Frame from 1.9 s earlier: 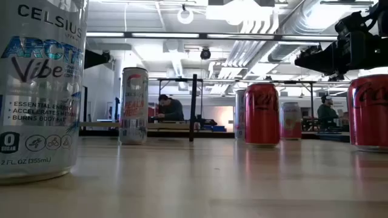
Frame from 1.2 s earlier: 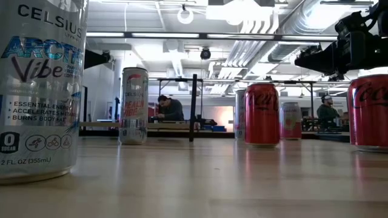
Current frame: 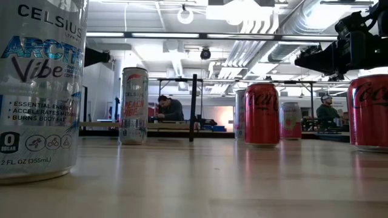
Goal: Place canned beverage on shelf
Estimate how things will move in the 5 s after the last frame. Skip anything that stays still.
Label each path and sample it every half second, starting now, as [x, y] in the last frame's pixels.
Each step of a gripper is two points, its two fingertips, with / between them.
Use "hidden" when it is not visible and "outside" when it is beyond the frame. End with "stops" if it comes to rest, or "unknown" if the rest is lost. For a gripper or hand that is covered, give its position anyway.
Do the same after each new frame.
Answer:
white Celsius Peach Vibe can: [133, 106] [133, 106] [133, 106] [133, 106] [133, 106] [133, 106] [133, 105] [125, 90] [116, 79] [112, 86] [107, 93]
robot's left gripper: [108, 58]/[108, 57] [107, 32]/[107, 32] [133, 26]/[133, 25] [139, 43]/[139, 35] [142, 73]/[143, 66] [138, 79]/[139, 76] [134, 85]/[134, 82] [137, 79]/[137, 76] [116, 63]/[115, 62] [106, 78]/[107, 80] [101, 83]/[106, 84]

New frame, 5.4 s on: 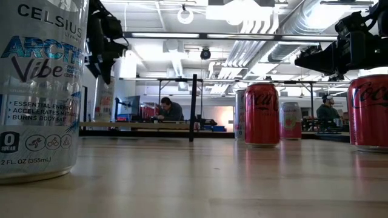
robot's left gripper: [102, 83]/[107, 83] [102, 82]/[109, 83] [105, 76]/[114, 77] [126, 65]/[132, 64] [129, 87]/[130, 87] [122, 94]/[122, 94] [112, 95]/[112, 95] [106, 91]/[106, 91] [111, 96]/[111, 96] [103, 96]/[103, 96] [96, 94]/[96, 94]

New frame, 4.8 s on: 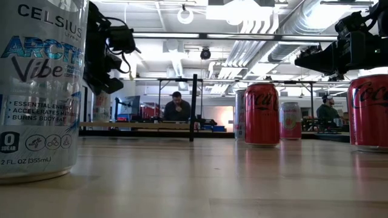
robot's left gripper: [97, 94]/[97, 94] [105, 96]/[105, 96] [109, 95]/[109, 95] [101, 94]/[101, 95] [111, 95]/[111, 95] [117, 102]/[117, 102] [108, 102]/[108, 102] [101, 101]/[101, 102] [107, 93]/[107, 94] [128, 69]/[128, 69] [155, 58]/[155, 58]

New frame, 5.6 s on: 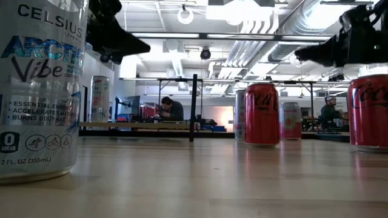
red Coca-Cola can: [262, 115] [262, 115] [262, 115] [262, 115] [260, 115] [258, 115] [253, 112] [247, 109] [205, 100] [164, 104] [160, 114]
robot's left gripper: [150, 47]/[150, 47] [150, 50]/[150, 49] [149, 54]/[149, 54] [148, 56]/[148, 56] [148, 56]/[148, 56] [148, 57]/[148, 56] [147, 58]/[147, 58] [144, 59]/[144, 59] [135, 54]/[135, 54] [127, 55]/[127, 55] [127, 58]/[127, 57]
robot's right gripper: [295, 50]/[295, 50] [287, 31]/[287, 31] [263, 46]/[259, 56] [261, 77]/[253, 79] [263, 94]/[251, 93] [257, 77]/[249, 80] [259, 94]/[250, 96] [256, 94]/[249, 96] [191, 65]/[192, 71] [163, 92]/[166, 94] [153, 94]/[158, 95]

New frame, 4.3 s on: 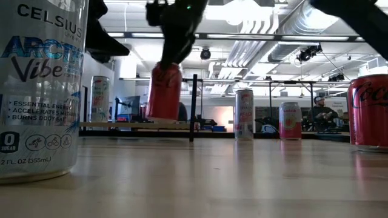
red Coca-Cola can: [164, 93] [162, 114] [157, 114] [157, 114] [157, 114] [157, 114] [157, 114] [157, 114] [157, 114] [155, 113] [144, 105]
robot's left gripper: [129, 52]/[129, 52] [125, 63]/[125, 63] [128, 57]/[128, 57] [130, 53]/[129, 52] [130, 51]/[130, 51] [137, 51]/[137, 51] [156, 57]/[157, 52] [157, 84]/[159, 78] [158, 95]/[161, 89] [159, 97]/[160, 93] [148, 88]/[145, 84]
robot's right gripper: [162, 72]/[165, 76] [156, 94]/[161, 96] [148, 89]/[154, 88] [159, 51]/[161, 51] [156, 62]/[156, 62] [214, 63]/[214, 63] [228, 54]/[228, 54] [230, 57]/[230, 57] stops

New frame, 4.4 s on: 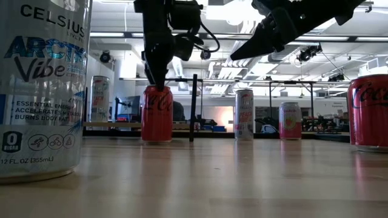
red Coca-Cola can: [157, 114] [146, 107] [135, 100] [124, 92] [125, 97] [126, 102] [127, 102] stops
robot's left gripper: [158, 97]/[160, 93] [152, 93]/[149, 88] [134, 69]/[130, 64] [128, 77]/[125, 75] [123, 87]/[121, 88] [127, 88]/[125, 88] [129, 86]/[128, 85] [130, 90]/[129, 89] [130, 89]/[129, 89] stops

